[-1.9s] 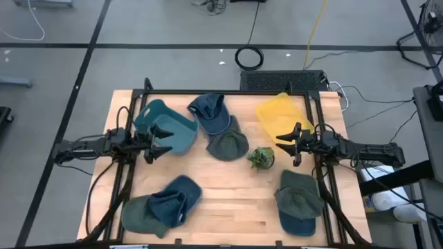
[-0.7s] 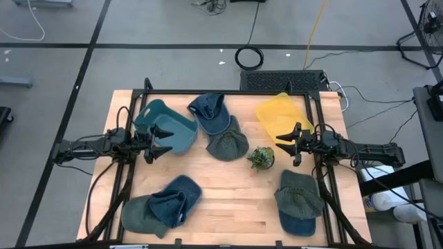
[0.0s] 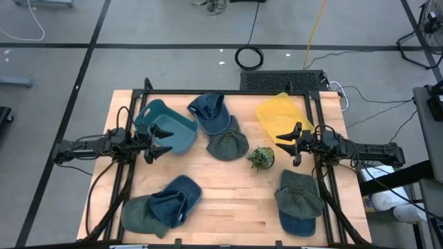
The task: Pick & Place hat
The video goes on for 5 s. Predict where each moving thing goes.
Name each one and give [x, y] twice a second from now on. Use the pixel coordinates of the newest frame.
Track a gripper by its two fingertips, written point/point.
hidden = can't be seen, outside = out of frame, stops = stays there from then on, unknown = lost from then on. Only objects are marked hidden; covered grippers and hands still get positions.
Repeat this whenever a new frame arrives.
robot's right gripper: [274, 146]/[275, 140] [274, 145]/[275, 140] [274, 147]/[275, 138] [280, 139]/[281, 129] [284, 135]/[285, 124] [291, 123]/[293, 112] [288, 114]/[290, 102] [284, 106]/[286, 95] [282, 111]/[285, 100] [283, 124]/[285, 112] [289, 150]/[290, 138]

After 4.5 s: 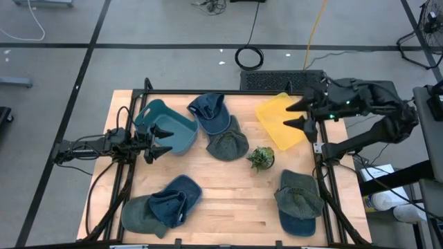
robot's right gripper: [283, 124]/[285, 112] [289, 150]/[290, 138] [299, 178]/[298, 165] [302, 193]/[300, 181] [306, 207]/[305, 194] [313, 209]/[313, 197] [307, 219]/[307, 206] [301, 225]/[301, 212] [301, 223]/[301, 212] [301, 217]/[301, 212] [301, 213]/[300, 212]

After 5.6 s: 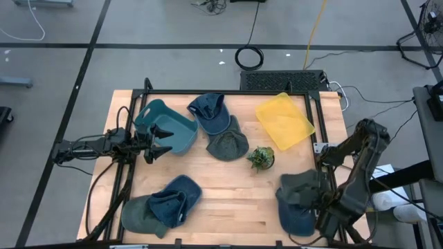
green baseball cap: [302, 188] [302, 184] [298, 180] [294, 178] [286, 160] [272, 139] [275, 115] [278, 109] [280, 107] [283, 111] [284, 116]
robot's right gripper: [312, 194]/[312, 194] [306, 184]/[306, 184] [297, 180]/[297, 179] [293, 174]/[294, 173] [287, 159]/[288, 159] [276, 124]/[277, 123] [283, 91]/[284, 91] [288, 78]/[288, 78] [282, 90]/[283, 90] [281, 97]/[282, 97] [280, 106]/[281, 106]

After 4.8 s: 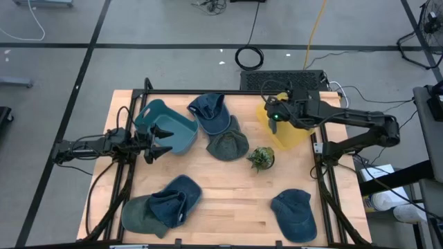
green baseball cap: [284, 114] [284, 118] [284, 122] stops
robot's right gripper: [281, 102]/[282, 102] [278, 116]/[279, 116] [280, 125]/[280, 126] [287, 134]/[288, 135] [280, 136]/[287, 139] [278, 135]/[288, 138] [279, 132]/[288, 135] [281, 122]/[288, 122] [268, 123]/[273, 118] [257, 122]/[259, 113] [253, 123]/[254, 112]

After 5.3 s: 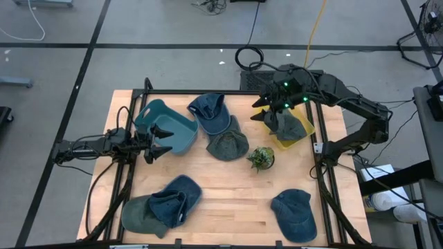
robot's left gripper: [174, 134]/[172, 148] [174, 134]/[172, 148] [174, 135]/[172, 148] [174, 135]/[172, 148] [174, 135]/[172, 148] [174, 135]/[172, 148] [174, 135]/[172, 148] [173, 132]/[171, 145] [169, 127]/[166, 140] [163, 122]/[162, 139] [161, 126]/[160, 144]
robot's right gripper: [250, 119]/[252, 108] [247, 116]/[248, 105] [248, 131]/[245, 118] [239, 144]/[235, 131] [230, 149]/[227, 136] [218, 145]/[215, 132] [202, 136]/[201, 122] stops

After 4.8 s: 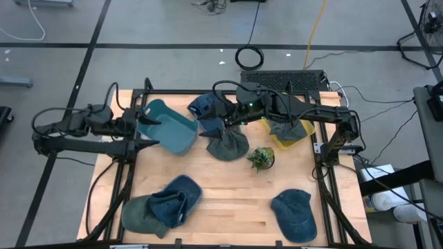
robot's left gripper: [162, 124]/[161, 142] [155, 135]/[153, 152] [140, 156]/[142, 170] [130, 169]/[143, 178] [118, 182]/[139, 184] [114, 191]/[136, 191] [122, 193]/[143, 194] [124, 201]/[145, 203] [129, 202]/[148, 207] [135, 207]/[152, 213] [130, 204]/[147, 211]

